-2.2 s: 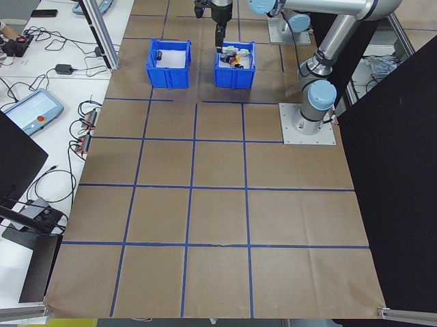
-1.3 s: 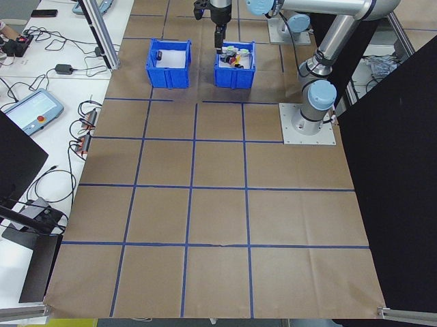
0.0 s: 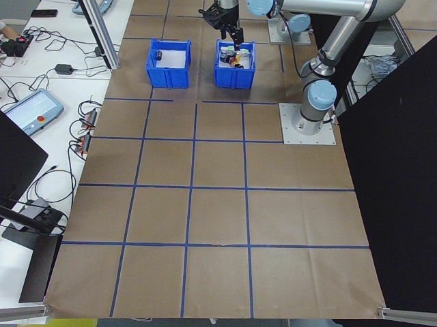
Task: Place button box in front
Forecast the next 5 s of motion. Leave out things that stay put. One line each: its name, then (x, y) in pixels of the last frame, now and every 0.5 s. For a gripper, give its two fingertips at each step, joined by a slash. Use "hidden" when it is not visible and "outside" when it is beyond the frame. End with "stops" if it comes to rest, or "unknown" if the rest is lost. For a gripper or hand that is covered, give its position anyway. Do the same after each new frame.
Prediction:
blue bin with colored buttons: (235, 64) (235, 64) (235, 64) (235, 64) (235, 64) (235, 64) (235, 64) (235, 64) (235, 64) (227, 63) (211, 62)
blue bin with white liner: (169, 63) (169, 63) (169, 63) (169, 63) (169, 63) (169, 63) (169, 63) (166, 61) (162, 56) (160, 33) (163, 15)
right gripper: (238, 49)/(224, 39) (252, 43)/(233, 39) (257, 46)/(237, 44) (260, 51)/(240, 49) (263, 56)/(244, 54) (262, 58)/(245, 57) (262, 60)/(245, 59) (259, 61)/(247, 60) (255, 61)/(250, 60) (248, 60)/(244, 60) (233, 60)/(230, 59)
left gripper: outside (174, 0)/(189, 5) (174, 15)/(191, 19) (175, 33)/(192, 35) (175, 50)/(194, 51) (176, 54)/(193, 55) (178, 57)/(193, 58) (178, 55)/(189, 56) (178, 49)/(182, 49) (176, 26)/(180, 26) (175, 10)/(179, 10)

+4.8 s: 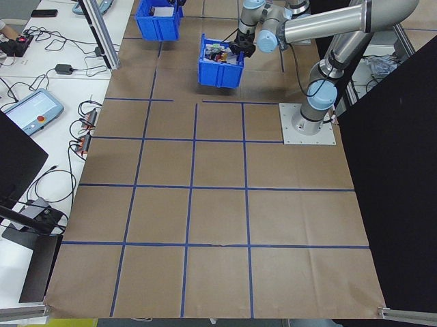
blue bin with colored buttons: (221, 62) (196, 63) (170, 64) (165, 64) (161, 63) stops
blue bin with white liner: (158, 18) (170, 10) (181, 2) (194, 1) (206, 0) (212, 2) (215, 6) (217, 9) (222, 18) (225, 29) (227, 42)
right gripper: (243, 60)/(240, 59) (218, 60)/(215, 60) (193, 61)/(189, 60) (187, 59)/(181, 57) (182, 57)/(174, 54) (182, 55)/(174, 50) (185, 53)/(178, 45) (188, 51)/(183, 41) (196, 42)/(194, 33) (201, 38)/(201, 30) (202, 40)/(203, 32)
left gripper: (175, 10)/(179, 10) outside outside outside outside outside outside outside (241, 14)/(244, 14) (242, 21)/(245, 21) (243, 33)/(247, 33)

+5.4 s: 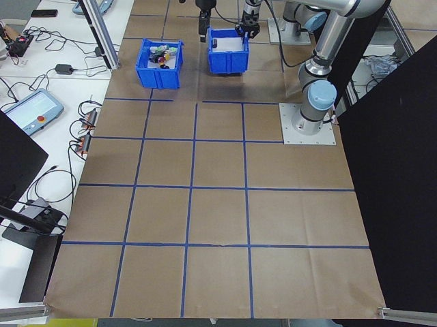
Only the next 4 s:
left gripper: (244, 43)/(248, 43) (242, 45)/(248, 46) (240, 47)/(248, 49) (237, 42)/(249, 44) (234, 26)/(249, 26) (231, 16)/(250, 14) outside outside outside

